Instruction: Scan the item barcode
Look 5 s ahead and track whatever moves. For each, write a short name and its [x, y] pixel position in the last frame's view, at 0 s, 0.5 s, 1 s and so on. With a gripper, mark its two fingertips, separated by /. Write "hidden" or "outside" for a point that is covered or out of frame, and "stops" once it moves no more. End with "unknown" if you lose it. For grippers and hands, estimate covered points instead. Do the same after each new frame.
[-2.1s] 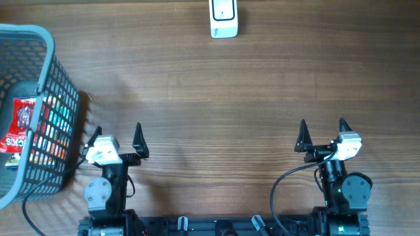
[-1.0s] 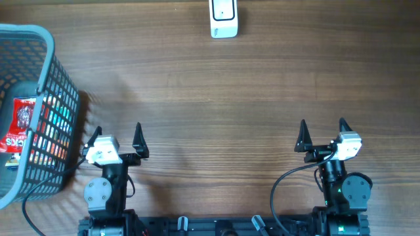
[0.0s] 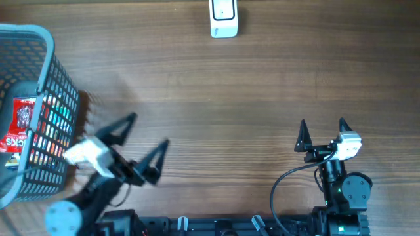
red candy packet: [18, 125] [18, 125] [18, 125] [18, 125] [22, 119] [6, 93] [91, 60] [180, 95] [196, 105] stops
robot's left gripper: [137, 114]/[166, 139] outside outside/[2, 91] [16, 147]/[30, 116] [31, 130]/[35, 118] [6, 110]/[6, 110] [39, 63]/[39, 62] [208, 94]/[208, 94] [98, 45]/[132, 24] [5, 151]/[18, 115] [44, 148]/[48, 137]

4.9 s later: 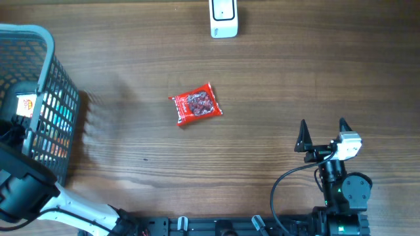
small orange pack: hidden [16, 96] [82, 96] [192, 97] [234, 95] [230, 92] [227, 89] stops
small teal tissue pack: [59, 115] [59, 115] [59, 115] [59, 115] [59, 115] [59, 115] [59, 115] [59, 115] [49, 108] [42, 74] [94, 47]
robot's left gripper: [42, 153]/[50, 134] [34, 127]/[34, 127] outside [232, 82]/[233, 82] [177, 46]/[207, 32] outside [24, 139]/[42, 109] [51, 134]/[63, 117] [60, 125]/[62, 122] outside [123, 48]/[123, 47]

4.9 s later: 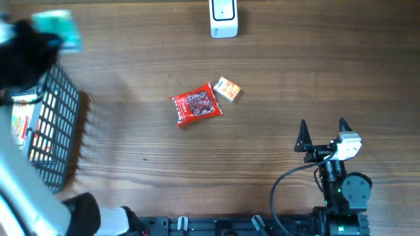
small teal tissue pack: [58, 30] [238, 117] [233, 114] [232, 114] [232, 114] [232, 114] [232, 114] [232, 114] [232, 114] [234, 114] [244, 111]
large pale yellow wipes packet: [30, 127] [30, 127] [30, 127] [30, 127] [30, 126] [26, 117] [24, 106] [107, 146] [140, 162] [149, 159] [193, 142]
robot's left gripper: [59, 42]/[60, 42] [232, 111]/[242, 110] [147, 59]/[181, 46] outside [21, 170]/[31, 139] [33, 138]/[33, 136] outside [133, 54]/[133, 54] [132, 115]/[143, 108] [156, 159]/[166, 152] [218, 133]/[224, 129]

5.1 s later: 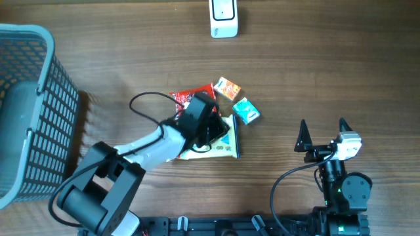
red candy packet: [196, 104] [196, 104] [196, 104] [196, 104] [196, 104] [196, 104] [196, 104] [195, 103] [192, 103] [184, 102] [184, 95]
small teal tissue pack: [246, 111] [246, 111] [246, 111] [246, 111] hidden [246, 111] [249, 110] [262, 106] [267, 103] stops
large pale yellow wipes packet: [201, 139] [201, 139] [201, 139] [201, 139] [201, 139] [202, 139] [207, 136] [221, 130] [204, 119] [192, 99] [212, 106]
robot's left gripper: [222, 132]/[229, 128] [132, 105]/[164, 88] [110, 111]/[139, 91] [120, 108]/[147, 87] [129, 110]/[155, 91] [117, 106]/[141, 84] stops
robot's right gripper: [303, 120]/[339, 119] [303, 120]/[339, 119] [292, 125]/[312, 117] [261, 119]/[281, 107] [175, 151]/[201, 139] [161, 150]/[187, 130] [177, 153]/[203, 137] [202, 142]/[212, 137] [182, 123]/[183, 123] [198, 104]/[198, 104] [256, 92]/[274, 94]

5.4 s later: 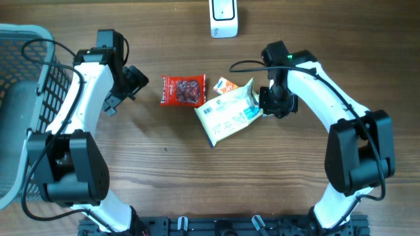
small orange pack: [227, 89] [214, 84] [211, 83] [211, 81] [211, 80] [211, 80] [209, 79] stops
small teal tissue pack: [267, 103] hidden hidden hidden hidden hidden hidden [274, 77] stops
large pale yellow wipes packet: [229, 113] [223, 106] [221, 105] [230, 103] [236, 109] [233, 110] [244, 68] [253, 22] [236, 10] [228, 2] hidden
robot's right gripper: [268, 113]/[275, 114] [253, 87]/[268, 90] [227, 103]/[250, 109] [243, 104]/[243, 104] [251, 106]/[262, 108] [237, 94]/[259, 102] [247, 93]/[248, 94] [270, 1]/[270, 1] outside [222, 1]/[222, 0] [419, 46]/outside

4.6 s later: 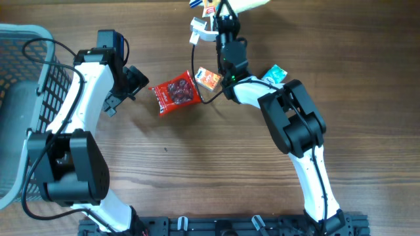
small teal tissue pack: [274, 77] [274, 77] [274, 77] [275, 77] [279, 78] [280, 79] [282, 86] [271, 100] [253, 114] stops
large pale yellow wipes packet: [229, 1] hidden [417, 105] hidden [417, 105] stops
robot's right gripper: [224, 0]/outside outside [380, 74]/[411, 70] [301, 45]/[304, 47] [286, 99]/[288, 100] [274, 66]/[293, 74] [276, 78]/[286, 83] [282, 109]/[286, 109] [259, 102]/[286, 106] [252, 114]/[260, 117] [259, 114]/[265, 118]

